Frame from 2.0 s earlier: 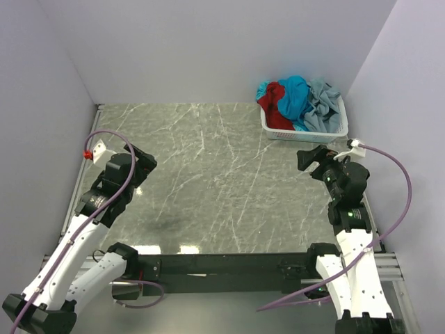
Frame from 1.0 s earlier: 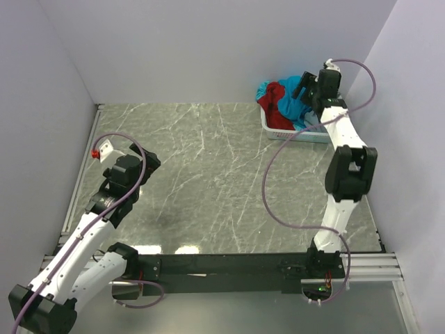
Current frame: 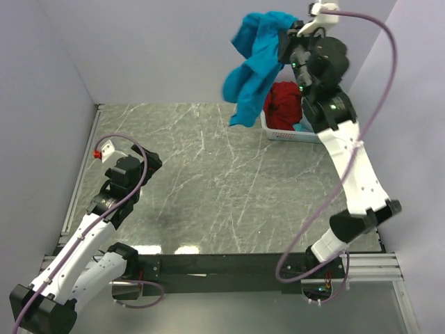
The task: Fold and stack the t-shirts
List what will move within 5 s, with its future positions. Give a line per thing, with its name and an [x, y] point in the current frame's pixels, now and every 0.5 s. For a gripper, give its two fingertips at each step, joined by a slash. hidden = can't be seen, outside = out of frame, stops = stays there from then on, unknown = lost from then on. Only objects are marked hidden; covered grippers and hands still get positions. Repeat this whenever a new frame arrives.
teal t-shirt: [256, 66] [226, 162] [224, 186] [224, 186] [224, 186] [224, 186] [225, 175] [231, 173] [234, 173] [230, 170] [223, 164]
robot's left gripper: [138, 170]/[155, 154] [138, 173]/[154, 157] [153, 185]/[171, 171] [158, 185]/[176, 171] [151, 185]/[168, 170] [151, 187]/[168, 171] [157, 175]/[173, 160] [165, 165]/[182, 152] [177, 161]/[188, 154] [181, 158]/[181, 158] [162, 131]/[162, 131]
robot's right gripper: [281, 30]/[284, 30] [231, 113]/[244, 110] [254, 149]/[275, 152] [219, 213]/[236, 204] [222, 248]/[233, 239] [230, 243]/[234, 241] [258, 207]/[258, 207] [285, 192]/[285, 192] [283, 188]/[283, 188] [284, 183]/[284, 183] [290, 160]/[290, 160]

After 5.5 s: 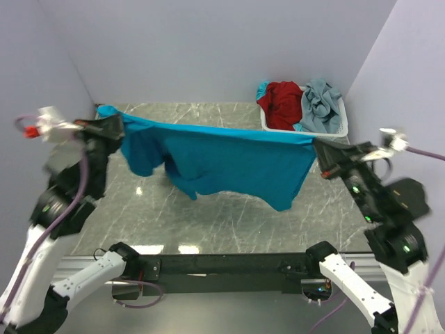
teal t-shirt: [216, 159] [200, 179] [206, 194] [204, 205] [202, 210] [200, 207] [199, 202] [193, 189] [186, 174] [183, 169] [183, 169]
robot's left gripper: [116, 115]/[116, 115] [55, 112]/[55, 112] [132, 103]/[137, 99] [138, 141]/[157, 127] [139, 170]/[158, 156] [139, 185]/[157, 171] [139, 172]/[155, 158] [137, 153]/[154, 140] [139, 131]/[155, 120] [132, 128]/[149, 116] [120, 175]/[135, 155]
robot's right gripper: [311, 135]/[311, 135] [337, 150]/[337, 150] [292, 112]/[292, 112] [262, 142]/[281, 146] [245, 159]/[264, 162] [244, 175]/[263, 177] [241, 164]/[259, 165] [236, 148]/[254, 148] [234, 136]/[251, 137] [232, 125]/[250, 123] [221, 148]/[240, 142]

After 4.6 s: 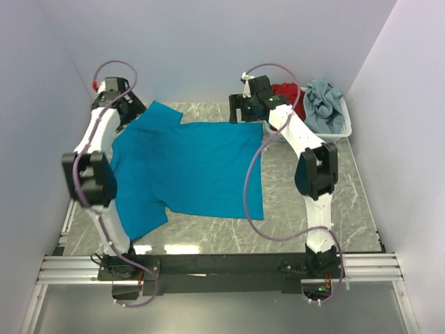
robot's left gripper: [124, 127]/[141, 112] [122, 202]/[135, 182] [128, 236]/[136, 214] [134, 226]/[134, 226] [136, 230]/[138, 225] [132, 231]/[138, 216] [138, 236]/[145, 219] [145, 224]/[145, 223] [145, 223]/[145, 223] [145, 224]/[145, 224] [143, 226]/[143, 226]
robot's right gripper: [230, 121]/[249, 118] [225, 161]/[245, 156] [229, 164]/[249, 162] [229, 166]/[250, 164] [236, 183]/[257, 182] [238, 185]/[258, 183] [239, 186]/[259, 185] [240, 187]/[261, 185] [243, 200]/[264, 197] [247, 214]/[266, 212] [251, 213]/[259, 213]

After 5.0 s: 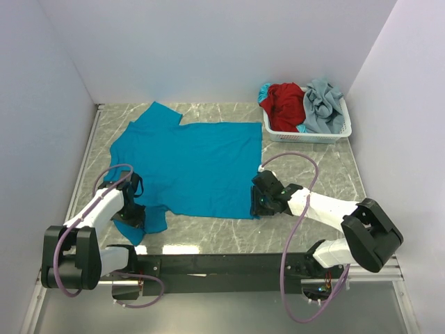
teal t-shirt: [183, 169] [183, 169] [182, 169] [183, 164] [184, 156] [185, 153] stops
robot's left gripper: [142, 226]/[142, 226] [141, 226]/[141, 226] [139, 220]/[139, 220] [136, 190]/[136, 190] [138, 164]/[138, 164] [142, 153]/[142, 153] [139, 150]/[154, 136] [130, 148]/[148, 132] [117, 154]/[134, 135] [134, 164]/[152, 150] [140, 170]/[157, 157]
robot's right gripper: [251, 213]/[259, 213] [255, 218]/[258, 217] [257, 215]/[257, 215] [253, 188]/[253, 188] [256, 174]/[256, 174] [256, 166]/[256, 166] [253, 160]/[258, 161] [246, 158]/[266, 160] [246, 168]/[267, 169] [246, 170]/[267, 171] [245, 172]/[265, 173]

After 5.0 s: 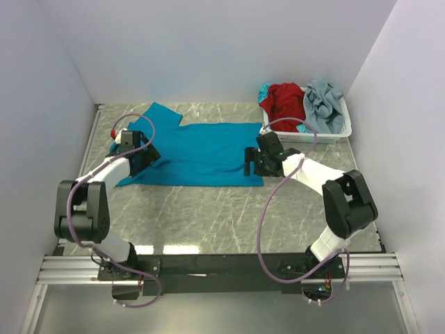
robot's left gripper: [139, 170]/[157, 157] [144, 162]/[161, 149] [149, 147]/[165, 134] [146, 133]/[162, 120] [136, 165]/[150, 152] [140, 162]/[148, 155] [143, 161]/[147, 156] [145, 156]/[145, 156] [144, 137]/[144, 137] [135, 132]/[151, 119] [140, 149]/[155, 135]
robot's right gripper: [245, 173]/[265, 174] [242, 170]/[262, 171] [243, 169]/[264, 169] [244, 168]/[265, 167] [245, 169]/[265, 169] [245, 169]/[265, 169] [245, 169]/[265, 168] [245, 169]/[266, 168] [246, 169]/[266, 168] [248, 168]/[268, 167] [233, 157]/[253, 157]

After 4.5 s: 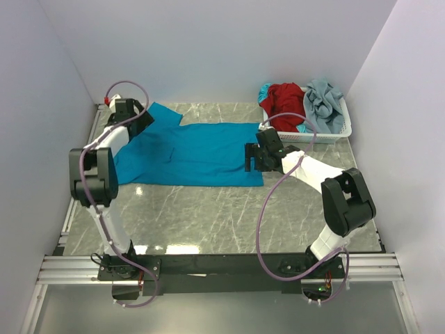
teal t-shirt: [185, 152] [185, 152] [189, 162] [197, 183] stops
robot's left gripper: [135, 133]/[150, 119] [141, 151]/[156, 137] [143, 164]/[158, 150] [151, 198]/[167, 182] [126, 155]/[140, 136] [137, 135]/[151, 120] [142, 129]/[158, 117] [147, 132]/[164, 125] [149, 134]/[159, 131] [153, 136]/[153, 136] [155, 139]/[155, 139]
robot's right gripper: [248, 168]/[268, 167] [233, 158]/[252, 158] [236, 172]/[256, 172] [254, 198]/[274, 200] [260, 159]/[282, 164] [259, 152]/[281, 157] [257, 144]/[277, 150] [258, 144]/[278, 150] [259, 145]/[279, 151] [259, 145]/[279, 151] [256, 142]/[275, 147]

